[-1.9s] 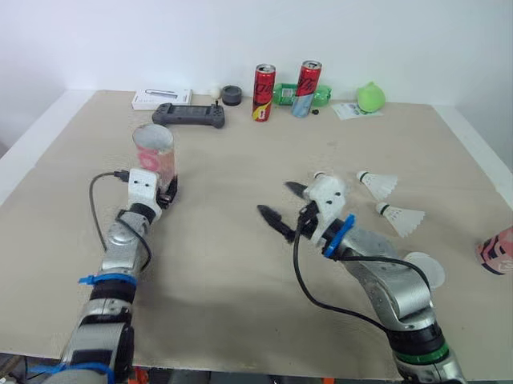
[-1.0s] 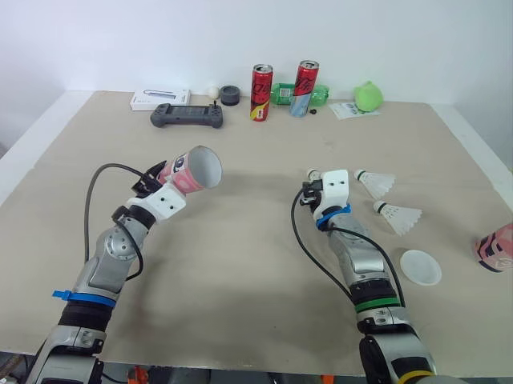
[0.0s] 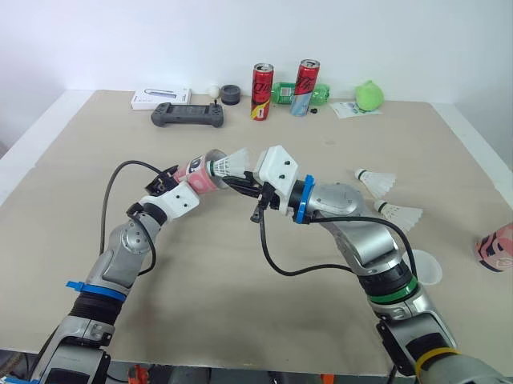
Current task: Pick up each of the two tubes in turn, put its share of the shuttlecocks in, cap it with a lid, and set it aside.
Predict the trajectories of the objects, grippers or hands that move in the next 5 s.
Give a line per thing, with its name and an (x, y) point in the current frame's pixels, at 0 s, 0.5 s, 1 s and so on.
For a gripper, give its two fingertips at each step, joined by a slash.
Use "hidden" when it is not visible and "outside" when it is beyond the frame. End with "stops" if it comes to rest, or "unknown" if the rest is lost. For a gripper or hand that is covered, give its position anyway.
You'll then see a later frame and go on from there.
pink patterned tube: (200, 174) (207, 176) (213, 179) (220, 182) stops
white shuttlecock: (400, 218) (400, 218) (400, 218) (400, 218) (325, 186) (261, 175) hidden hidden hidden hidden hidden
white shuttlecock: (377, 182) (377, 182) (377, 182) (377, 182) (377, 182) (377, 182) hidden (377, 182) (360, 178) (291, 158) hidden
left gripper: (178, 166)/(193, 187) (184, 169)/(199, 190) (190, 172)/(205, 192) (196, 174)/(211, 194) stops
right gripper: (222, 179)/(227, 175) (275, 191)/(282, 187) (327, 204)/(338, 199) (380, 216)/(394, 211) (310, 191)/(318, 187) (248, 186)/(252, 182) (303, 175)/(334, 168) (345, 180)/(375, 175) (348, 180)/(356, 178) (283, 171)/(287, 166) (263, 175)/(266, 170)

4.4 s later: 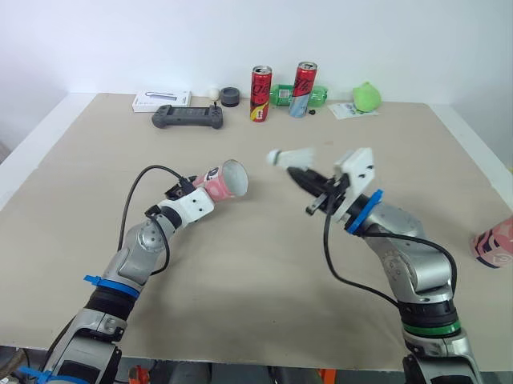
pink patterned tube: (220, 183) (220, 183) (220, 183) (220, 183) (226, 178) (235, 187) (243, 205) (244, 205) (248, 204) stops
white shuttlecock: (291, 158) hidden hidden hidden hidden (237, 176) (244, 191) (244, 191) (249, 191) hidden hidden
round white lid: hidden hidden hidden (422, 267) (428, 271) (426, 268) (418, 260) (406, 257) (303, 186) (252, 178) (252, 181)
left gripper: (197, 177)/(212, 196) (197, 177)/(212, 196) (198, 176)/(212, 196) (198, 176)/(212, 196) (207, 181)/(229, 195) (222, 196)/(248, 208) (234, 214)/(262, 228) stops
right gripper: (287, 170)/(292, 166) (267, 174)/(270, 170) (247, 179)/(249, 174) (227, 183)/(228, 178) (288, 194)/(291, 180) (360, 218)/(368, 194) (403, 255)/(413, 227) (396, 247)/(400, 238) (294, 170)/(296, 163) (240, 162)/(241, 155) (241, 167)/(241, 161)

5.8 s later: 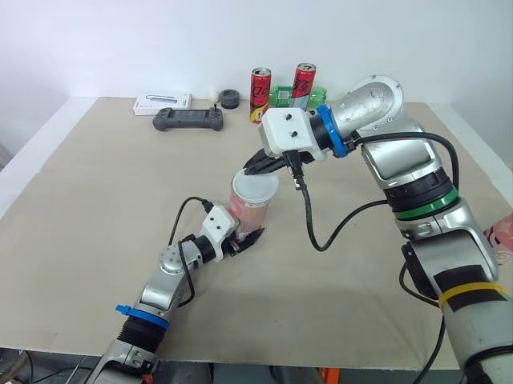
round white lid: (256, 185) (252, 185) (249, 185) (247, 184) (245, 183) (244, 183) (246, 183) (248, 184) stops
right gripper: (244, 173)/(244, 167) (240, 174)/(239, 168) (236, 174)/(236, 168) (234, 174)/(233, 168) (231, 175)/(230, 168) (228, 178)/(226, 164) (228, 189)/(218, 146) (232, 187)/(225, 158) (235, 186)/(231, 170) (238, 185)/(236, 180) (238, 188)/(236, 183)

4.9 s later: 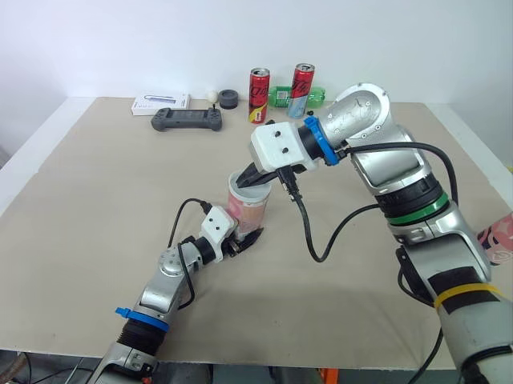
pink patterned tube: (248, 206) (248, 207) (248, 208) (247, 210) (248, 213) (245, 211) (235, 209) (230, 198) (225, 194) (291, 185) (444, 166)
round white lid: (250, 186) (251, 187) (250, 188) (250, 191) (250, 193) (247, 188) (235, 188) (231, 176) (224, 173) (295, 163) (462, 141)
left gripper: (236, 214)/(264, 228) (236, 214)/(264, 228) (236, 215)/(263, 229) (236, 217)/(263, 232) (236, 220)/(264, 235) (230, 223)/(260, 242) (206, 229)/(225, 253) (195, 227)/(215, 250) (195, 225)/(216, 249) (216, 204)/(239, 227) (273, 173)/(298, 199)
right gripper: (238, 187)/(236, 182) (240, 189)/(238, 184) (242, 191)/(239, 186) (243, 194)/(240, 189) (248, 194)/(247, 184) (263, 193)/(268, 165) (248, 248)/(263, 220) (218, 232)/(237, 208) (218, 227)/(235, 206) (274, 216)/(294, 203) (403, 192)/(431, 192)

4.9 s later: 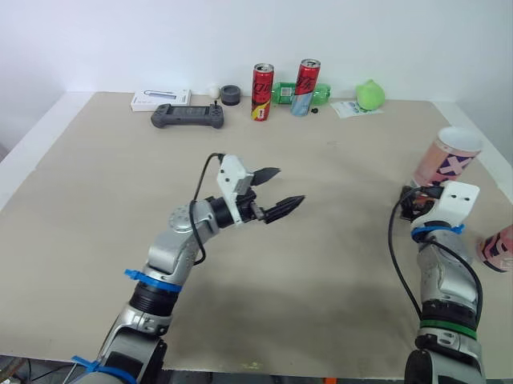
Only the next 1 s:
pink patterned tube: (443, 165) (449, 172) (454, 179)
round white lid: (460, 140) (469, 147) (478, 153)
left gripper: (281, 170)/(305, 196) (245, 186)/(270, 209) (209, 202)/(235, 221)
right gripper: (410, 189)/(438, 190) (376, 205)/(404, 199) (342, 221)/(371, 209)

